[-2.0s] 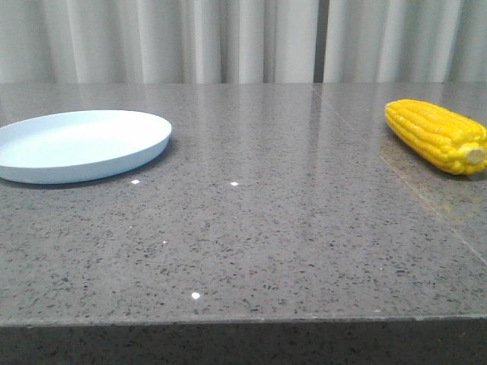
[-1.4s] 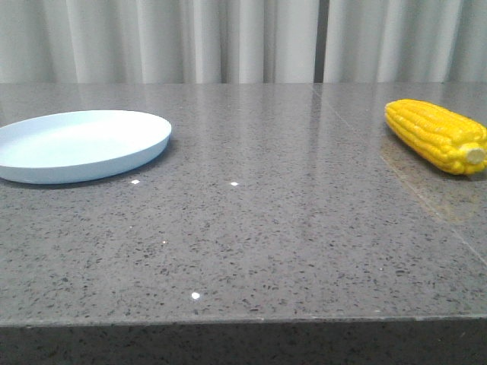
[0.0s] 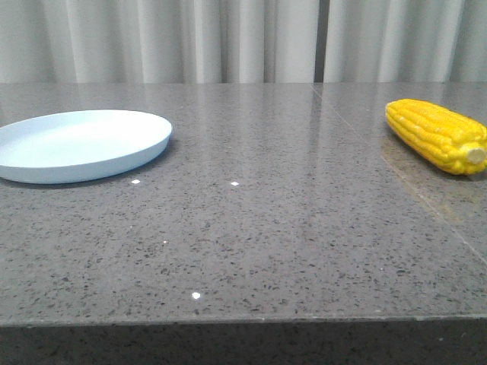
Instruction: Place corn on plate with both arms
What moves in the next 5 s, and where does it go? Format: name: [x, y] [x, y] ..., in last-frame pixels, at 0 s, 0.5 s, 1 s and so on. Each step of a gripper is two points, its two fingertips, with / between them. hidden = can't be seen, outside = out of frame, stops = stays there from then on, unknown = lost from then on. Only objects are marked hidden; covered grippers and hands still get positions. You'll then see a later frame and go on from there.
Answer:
light blue plate: [79, 146] [79, 146] [79, 146] [79, 146] [79, 146] [79, 146] [78, 147] [96, 107] [165, 131] [187, 150] [189, 152]
robot's left gripper: outside outside outside outside outside outside outside [0, 74]/[2, 74] [95, 95]/[97, 95] [103, 125]/[113, 122] [0, 65]/[31, 62]

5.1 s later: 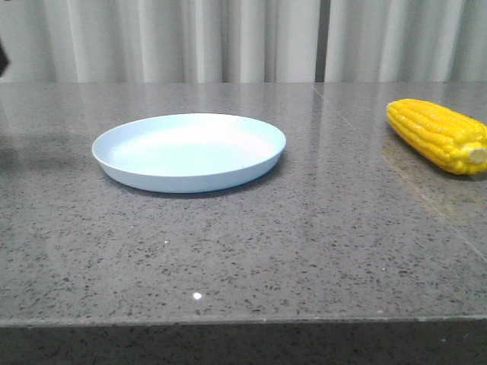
yellow corn cob: [439, 136] [439, 136] [439, 136] [439, 136] [440, 136] [442, 136] [444, 135] [425, 110] [331, 81] [225, 97] [203, 132]
robot's right gripper: outside outside outside outside outside [443, 55]/outside [409, 127]/[461, 138] [407, 107]/[442, 117] [302, 70]/[342, 77] [180, 103]/[221, 111] [184, 124]/[226, 130]

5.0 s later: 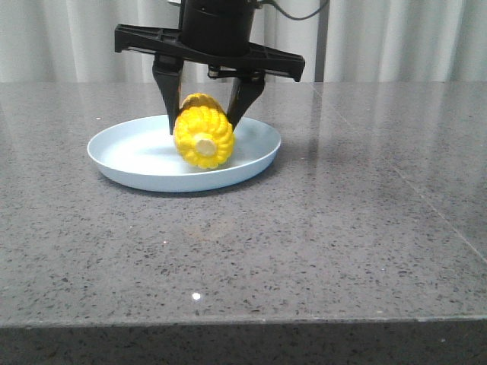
robot's right gripper: [185, 124]/[226, 130] [173, 66]/[224, 77] outside outside outside outside outside outside outside stops

